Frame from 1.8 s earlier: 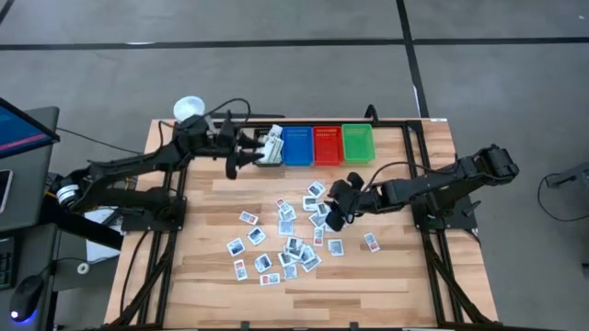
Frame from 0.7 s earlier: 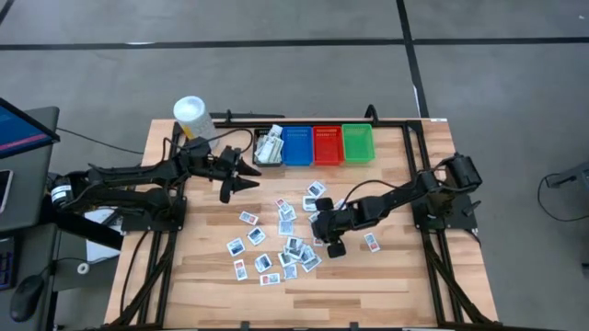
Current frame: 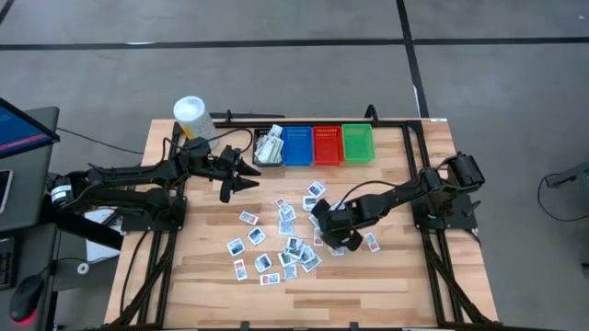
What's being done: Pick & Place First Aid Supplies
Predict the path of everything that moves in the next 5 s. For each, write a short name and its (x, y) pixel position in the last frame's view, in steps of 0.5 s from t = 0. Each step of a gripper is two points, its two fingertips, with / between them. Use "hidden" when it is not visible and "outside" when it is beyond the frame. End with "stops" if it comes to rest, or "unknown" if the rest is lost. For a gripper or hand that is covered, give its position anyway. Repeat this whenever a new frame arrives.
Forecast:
white and red sachet: (318, 236) (318, 236) (318, 236) (318, 236) (318, 236) (318, 236) (316, 234) (305, 224) (294, 214) (285, 212) (274, 196)
robot's left gripper: (261, 175)/(259, 184) (261, 175)/(259, 184) (262, 190)/(258, 200) (262, 190)/(258, 201) (262, 190)/(258, 201) (262, 190)/(258, 201) (262, 191)/(258, 201) (262, 191)/(258, 201) (262, 191)/(258, 201) (263, 186)/(261, 195) (264, 181)/(262, 192)
robot's right gripper: (326, 232)/(322, 228) (325, 232)/(320, 228) (324, 231)/(318, 228) (324, 232)/(319, 230) (324, 232)/(322, 232) (323, 232)/(323, 232) (323, 227)/(323, 227) (313, 223)/(313, 223) (297, 213)/(297, 213) (289, 212)/(289, 212) (276, 190)/(276, 190)

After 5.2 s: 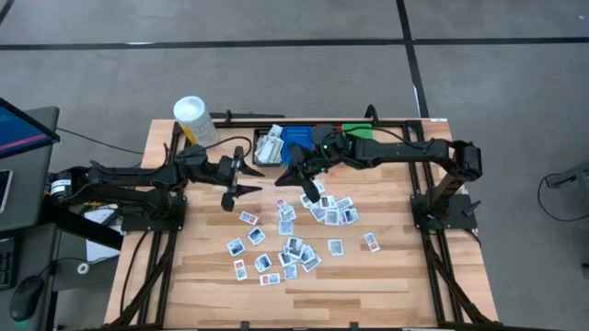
white and red sachet: (270, 187) (267, 186) (266, 184) (267, 180) (268, 176) (281, 160) (293, 139) (296, 135) (296, 136) (296, 138) (296, 141)
robot's left gripper: (264, 176)/(262, 188) (264, 173)/(262, 185) (263, 182)/(262, 187) (263, 181)/(263, 181) (264, 174)/(264, 175) (279, 155)/(279, 156) (292, 139)/(292, 140) (296, 135)/(296, 135) (296, 139)/(297, 139) (296, 139)/(297, 143) (297, 142)/(299, 150)
robot's right gripper: (275, 185)/(275, 185) (274, 186)/(274, 186) (273, 183)/(273, 183) (274, 184)/(274, 184) (286, 195)/(284, 188) (294, 196)/(293, 189) (304, 189)/(304, 182) (309, 179)/(308, 172) (318, 189)/(318, 183) (317, 193)/(317, 187) (318, 196)/(318, 190)

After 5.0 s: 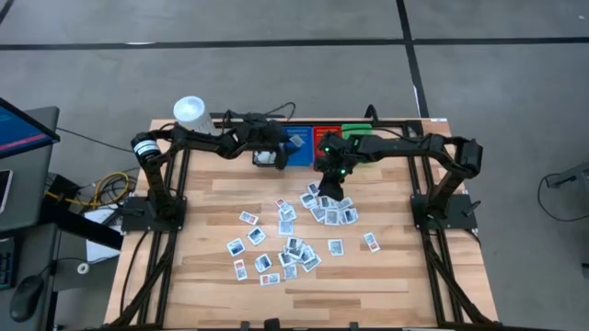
white and red sachet: (296, 141) (295, 156) stops
robot's left gripper: (297, 142)/(299, 150) (295, 138)/(297, 148) (290, 131)/(293, 142) (273, 151)/(275, 162) (254, 168)/(255, 179) (251, 171)/(252, 182) (253, 169)/(254, 180) stops
robot's right gripper: (318, 196)/(318, 190) (316, 195)/(316, 189) (313, 198)/(314, 193) (324, 210)/(327, 205) (345, 210)/(349, 206) (360, 236)/(365, 232) (364, 245)/(370, 239) (363, 246)/(370, 240) (343, 249)/(346, 248) (344, 247)/(344, 246) (342, 253)/(346, 248)

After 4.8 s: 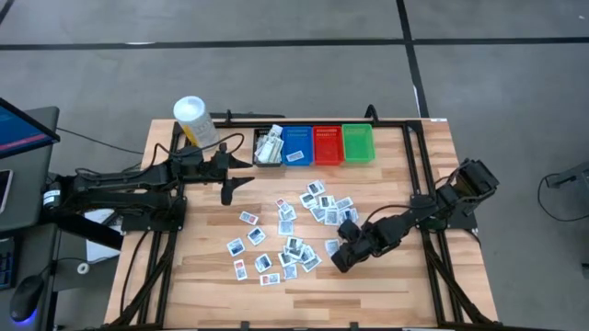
white and red sachet: hidden hidden hidden hidden hidden hidden hidden hidden hidden (291, 148) (279, 149)
robot's left gripper: (253, 166)/(254, 178) (253, 166)/(254, 178) (253, 166)/(254, 178) (253, 167)/(254, 178) (253, 166)/(254, 178) (253, 166)/(254, 178) (253, 166)/(254, 178) (253, 166)/(254, 178) (254, 167)/(255, 179) (257, 158)/(258, 169) (270, 160)/(270, 167)
robot's right gripper: (342, 252)/(345, 249) (348, 251)/(354, 245) (345, 252)/(349, 246) (347, 251)/(353, 242) (344, 256)/(349, 244) (346, 256)/(351, 247) (348, 253)/(349, 251) (349, 252)/(349, 252) (335, 223)/(335, 223) (296, 156)/(296, 156) (278, 145)/(278, 145)

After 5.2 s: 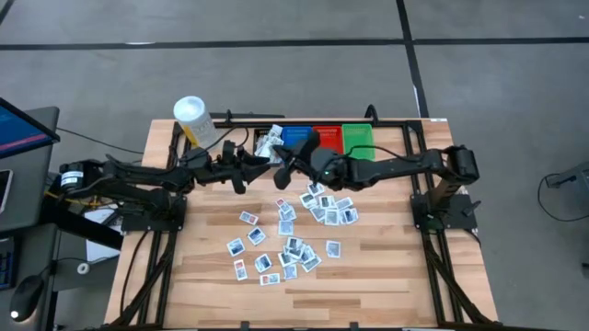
white and red sachet: (272, 150) (270, 152) (270, 152) (270, 153) (270, 154) (270, 154) (269, 154) (269, 154) (272, 156) (272, 162) (271, 169)
robot's left gripper: (270, 160)/(270, 167) (271, 162)/(271, 170) (269, 155)/(271, 164) (276, 156)/(278, 165) (279, 154)/(281, 163) (278, 153)/(281, 160) (279, 157)/(280, 160) (280, 160)/(280, 160) (281, 163)/(281, 163) (282, 170)/(282, 170) (281, 183)/(281, 184)
robot's right gripper: (273, 147)/(273, 147) (270, 148)/(270, 148) (270, 150)/(270, 150) (270, 150)/(270, 150) (270, 151)/(270, 151) (270, 152)/(270, 152) (270, 152)/(271, 151) (270, 154)/(272, 151) (275, 147)/(278, 144) (286, 133)/(286, 133) (276, 133)/(277, 133)

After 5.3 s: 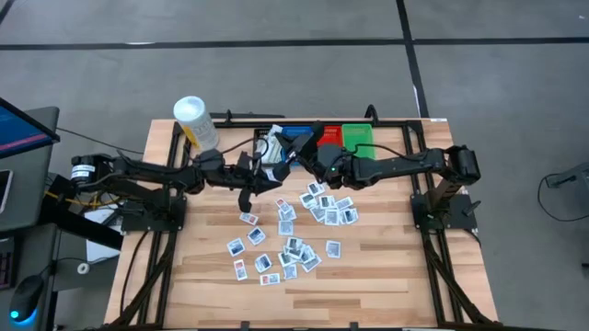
white and red sachet: (271, 174) (287, 160) (290, 147) (292, 135) (293, 138) (294, 144) stops
robot's left gripper: (282, 184)/(282, 184) (293, 168)/(293, 168) (295, 155)/(295, 155) (300, 137)/(302, 139) (297, 137)/(301, 142) (299, 144)/(301, 150) (271, 167)/(271, 173) (248, 201)/(247, 207) (247, 208)/(246, 214) (244, 214)/(243, 219) (243, 216)/(242, 221)
robot's right gripper: (275, 133)/(275, 133) (286, 130)/(286, 130) (292, 134)/(292, 134) (291, 139)/(291, 139) (291, 141)/(291, 140) (291, 143)/(292, 143) (303, 167)/(303, 167) (305, 184)/(305, 184) stops

